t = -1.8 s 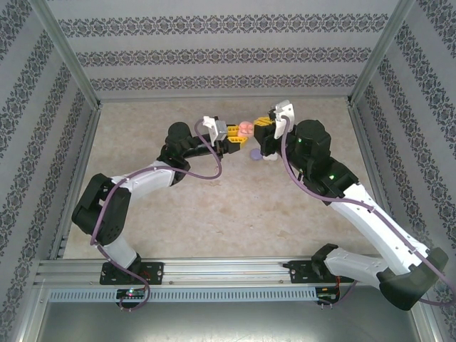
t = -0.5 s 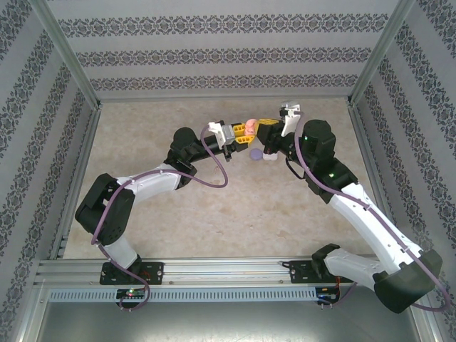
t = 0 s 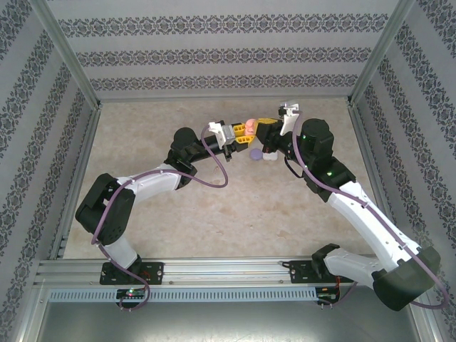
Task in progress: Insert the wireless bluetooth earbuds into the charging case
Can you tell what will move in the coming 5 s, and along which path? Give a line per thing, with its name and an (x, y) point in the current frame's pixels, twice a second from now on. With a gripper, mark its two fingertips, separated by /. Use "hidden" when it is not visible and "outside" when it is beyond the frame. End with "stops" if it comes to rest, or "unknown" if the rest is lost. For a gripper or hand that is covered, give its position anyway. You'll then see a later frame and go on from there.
robot's right gripper: (256, 123)/(257, 123) (253, 126)/(254, 125) (258, 126)/(259, 126) (255, 130)/(256, 130) (254, 132)/(255, 132) (244, 135)/(253, 132) (241, 131)/(259, 128) (247, 118)/(269, 119) (265, 121)/(270, 122) (245, 124)/(246, 124) (244, 122)/(245, 122)

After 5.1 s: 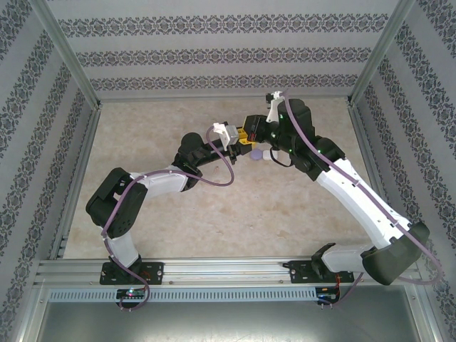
pink charging case: hidden (254, 130) (254, 130) (242, 131) (224, 136) (218, 141) stops
pink earbud: hidden hidden (268, 199) (270, 218) (273, 237) (273, 237) hidden hidden hidden hidden hidden
robot's left gripper: (255, 133)/(257, 137) (255, 134)/(257, 138) (255, 134)/(257, 138) (244, 138)/(247, 141) (223, 142)/(226, 145) (218, 144)/(221, 148) stops
robot's right gripper: (246, 121)/(246, 121) (250, 127)/(250, 127) (260, 125)/(262, 125) (281, 161)/(294, 166) (272, 215)/(288, 219) (272, 230)/(286, 237) (263, 231)/(276, 238) (264, 232)/(276, 239) (243, 217)/(257, 222) (250, 223)/(263, 224) (252, 230)/(263, 230)

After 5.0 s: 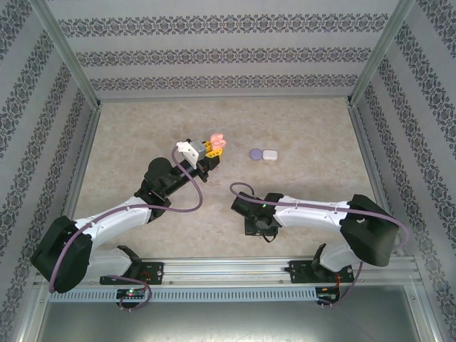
pink charging case: (218, 141) (218, 142) (218, 142) (218, 142) (218, 141) (227, 139) (235, 117) (236, 110) stops
pink earbud: hidden hidden hidden hidden hidden hidden (250, 107) (244, 108) (237, 109) stops
robot's left gripper: (218, 145)/(221, 148) (218, 146)/(221, 149) (218, 146)/(221, 149) (218, 146)/(221, 149) (218, 146)/(221, 149) (226, 144)/(229, 148) (236, 119)/(239, 122) (236, 111)/(239, 114) stops
robot's right gripper: (252, 230)/(263, 230) (254, 232)/(263, 232) (254, 232)/(261, 232) (256, 232)/(260, 232) (256, 204)/(259, 205) (258, 130)/(261, 131) (255, 101)/(257, 101) (244, 98)/(245, 99) (241, 104)/(243, 105) (242, 106)/(243, 106) (239, 112)/(245, 113)

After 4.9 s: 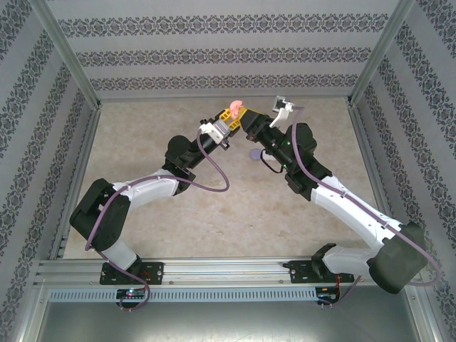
pink charging case: (236, 109) (237, 110) (238, 117) (239, 124) (238, 130) (226, 132) (205, 124) (184, 116) (169, 111) stops
pink earbud: (237, 111) (239, 114) hidden hidden hidden (228, 135) (207, 127) (186, 119) (172, 114) stops
robot's left gripper: (237, 112)/(240, 115) (236, 113)/(240, 116) (239, 127)/(242, 131) (240, 133)/(243, 136) (240, 134)/(242, 137) (223, 134)/(226, 138) (185, 117)/(189, 120) (175, 115)/(179, 117) (171, 114)/(176, 116) stops
robot's right gripper: (241, 110)/(244, 111) (251, 111)/(261, 114) (258, 122)/(258, 122) (248, 133)/(249, 133) (236, 138)/(236, 138) (258, 129)/(261, 130) (229, 161)/(241, 163) (216, 161)/(226, 164) (213, 165)/(221, 168) (216, 167)/(223, 170) (218, 168)/(220, 169)

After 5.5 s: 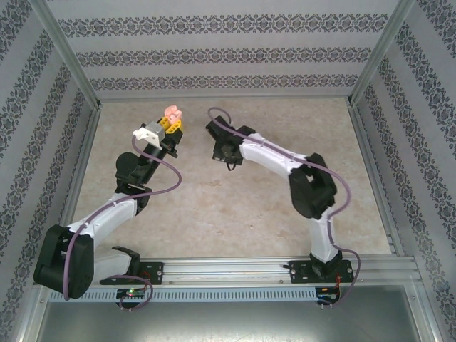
pink charging case: (173, 114) (191, 121) (221, 130) (224, 126) (224, 124) (225, 124) (225, 123) (226, 122) (227, 127) (230, 138) (234, 149)
pink earbud: (176, 117) (193, 125) (222, 133) (225, 130) (225, 128) (225, 128) (226, 127) (226, 127) (228, 131) (231, 142) (235, 152)
robot's left gripper: (175, 118)/(179, 120) (193, 126)/(196, 129) (222, 134)/(224, 138) (226, 130)/(228, 134) (226, 128)/(229, 132) (227, 129)/(230, 133) (228, 128)/(230, 132) (228, 128)/(231, 132) (228, 126)/(230, 129) (229, 141)/(231, 144) (235, 155)/(236, 159)
robot's right gripper: (226, 156)/(227, 157) (246, 116)/(248, 117) (245, 114)/(246, 114) (235, 121)/(236, 121) (232, 121)/(233, 121) (233, 121)/(234, 121) (233, 123)/(234, 123) (231, 123)/(236, 123) (246, 110)/(257, 112) (243, 110)/(252, 113) (233, 118)/(243, 122)

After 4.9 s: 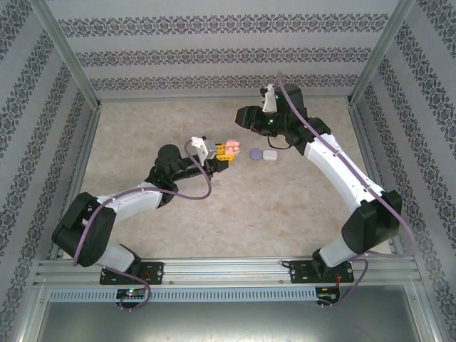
pink charging case: (232, 148) (240, 154) (244, 152) (243, 151) (239, 148) (234, 148) hidden hidden (228, 162) stops
pink earbud: (233, 150) (241, 157) (244, 155) hidden hidden hidden hidden hidden hidden hidden hidden
robot's left gripper: (232, 151)/(234, 155) (240, 158)/(241, 161) (243, 156)/(244, 159) (245, 155)/(246, 159) (236, 147)/(238, 150) (231, 153)/(234, 154) (222, 160)/(232, 160) (182, 145)/(204, 143) (138, 156)/(165, 158) (137, 166)/(161, 168) (139, 160)/(162, 162)
robot's right gripper: (236, 118)/(245, 122) (230, 126)/(238, 129) (232, 135)/(237, 136) (242, 146)/(246, 146) (272, 145)/(283, 150) (286, 157)/(298, 163) (290, 154)/(303, 162) (304, 144)/(327, 157) (312, 163)/(337, 170) (298, 160)/(322, 162) (296, 155)/(320, 156)

